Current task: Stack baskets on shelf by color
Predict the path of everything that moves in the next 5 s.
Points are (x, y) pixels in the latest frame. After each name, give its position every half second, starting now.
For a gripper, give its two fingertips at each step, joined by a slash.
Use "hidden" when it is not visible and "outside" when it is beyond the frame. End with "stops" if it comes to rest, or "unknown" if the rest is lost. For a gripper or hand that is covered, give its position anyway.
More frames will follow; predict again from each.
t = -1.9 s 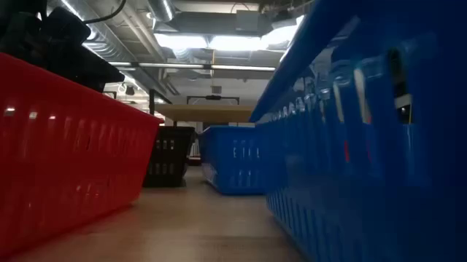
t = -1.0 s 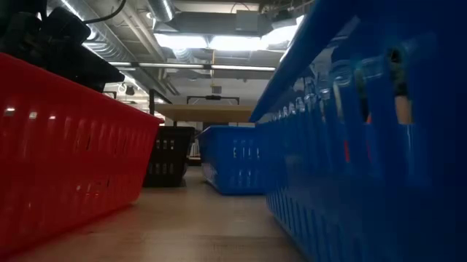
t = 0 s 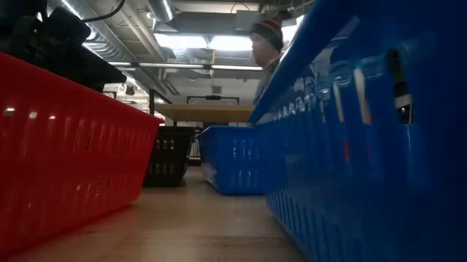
left gripper: (127, 78)/(123, 80) (129, 70)/(125, 73) (131, 63)/(127, 65) stops
right gripper: outside outside outside outside outside outside (298, 38)/(304, 38) (301, 60)/(306, 60) (303, 79)/(309, 79) (302, 80)/(313, 80) (300, 80)/(318, 80)

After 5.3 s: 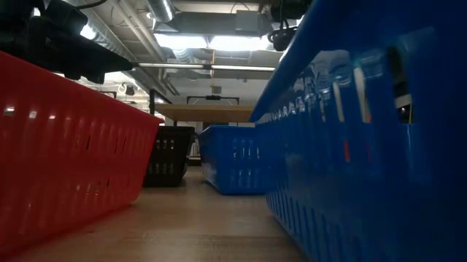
black plastic basket: (159, 154) (159, 154) (159, 154) (159, 154) (159, 154) (159, 154) (159, 154) (159, 154) (159, 154) (160, 147) (156, 113)
black plastic basket: (159, 157) (159, 157) (159, 157) (159, 157) (159, 157) (159, 157) (159, 157) (159, 157) (159, 157) (161, 152) (157, 125)
left gripper: (133, 65)/(129, 68) (133, 65)/(129, 68) (133, 65)/(129, 68) (134, 56)/(131, 60) (129, 45)/(128, 43) (116, 49)/(126, 26) (124, 70)/(142, 49) (109, 111)/(123, 104) (101, 120)/(117, 116) (109, 115)/(118, 112) (123, 73)/(129, 69)
right gripper: (299, 80)/(321, 80) (293, 62)/(321, 62) (303, 40)/(328, 40) outside outside outside outside outside outside outside outside

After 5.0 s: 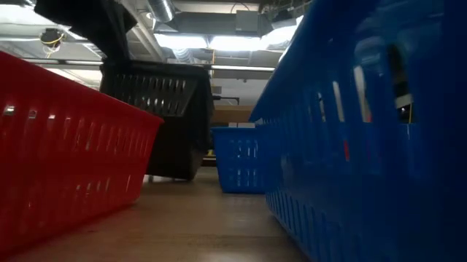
black plastic basket: (156, 113) (156, 108) (162, 95) (177, 70) (192, 47) (194, 59) (203, 73) (202, 88) (199, 90) (195, 91) (190, 92)
black plastic basket: (157, 125) (158, 146) (160, 159) stops
left gripper: (123, 73)/(129, 69) (123, 74)/(130, 70) (132, 63)/(138, 59) (152, 33)/(158, 30) (172, 7)/(177, 4) (186, 30)/(192, 27) (197, 49)/(202, 47) (193, 68)/(201, 68) (174, 57)/(196, 67) (159, 48)/(193, 66) (161, 45)/(196, 63)

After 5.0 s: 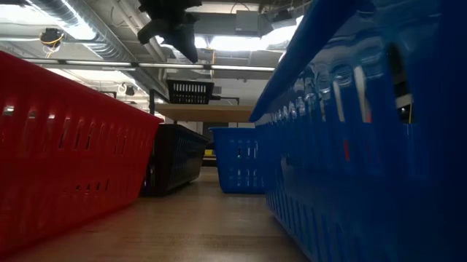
blue plastic basket: (250, 160) (250, 160) (250, 160) (250, 160) (250, 160) (250, 160) (251, 160) (252, 160) (253, 160) (249, 125) (253, 44)
left gripper: (161, 45)/(196, 63) (155, 60)/(193, 79) (184, 64)/(225, 74) (184, 78)/(224, 87) (159, 58)/(192, 68) (119, 22)/(144, 35) (90, 7)/(109, 21) (78, 26)/(93, 34) (66, 44)/(77, 48) (72, 57)/(81, 53) (96, 68)/(104, 59)
right gripper: outside outside outside outside outside outside (273, 70)/(304, 79) (276, 98)/(299, 103) (279, 125)/(294, 127) (274, 111)/(283, 111) (270, 40)/(279, 40)

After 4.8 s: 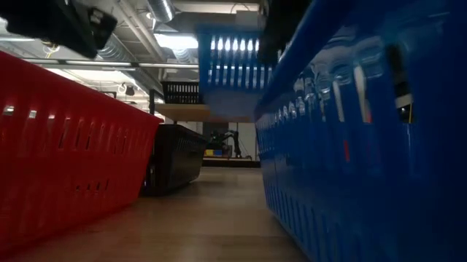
blue plastic basket: (243, 73) (269, 0) (289, 41) (296, 62) hidden hidden hidden hidden hidden hidden hidden
left gripper: (93, 59)/(101, 49) (102, 82)/(107, 75) (112, 89)/(116, 83) (116, 90)/(120, 84) (119, 91)/(124, 86) stops
right gripper: (263, 64)/(272, 64) (281, 4)/(289, 4) (298, 44)/(304, 44) (304, 65)/(310, 65) (305, 70)/(318, 70) (306, 75)/(325, 75) outside outside outside outside outside

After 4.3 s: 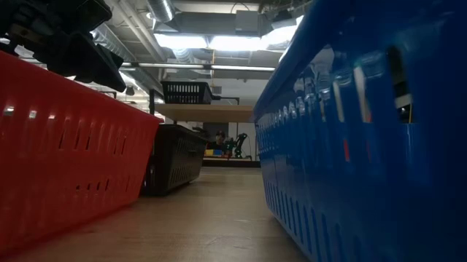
red plastic basket: (358, 151) (358, 151) (358, 151) (358, 151) (358, 151) (358, 151) (358, 124) (306, 31) (254, 13) (240, 52) (239, 85)
right gripper: outside outside outside (379, 127)/(405, 127) (375, 135)/(398, 135) (372, 138)/(382, 138) (366, 120)/(373, 118) (320, 29)/(326, 27) (242, 12)/(247, 7) (231, 53)/(236, 49) (231, 88)/(236, 85)

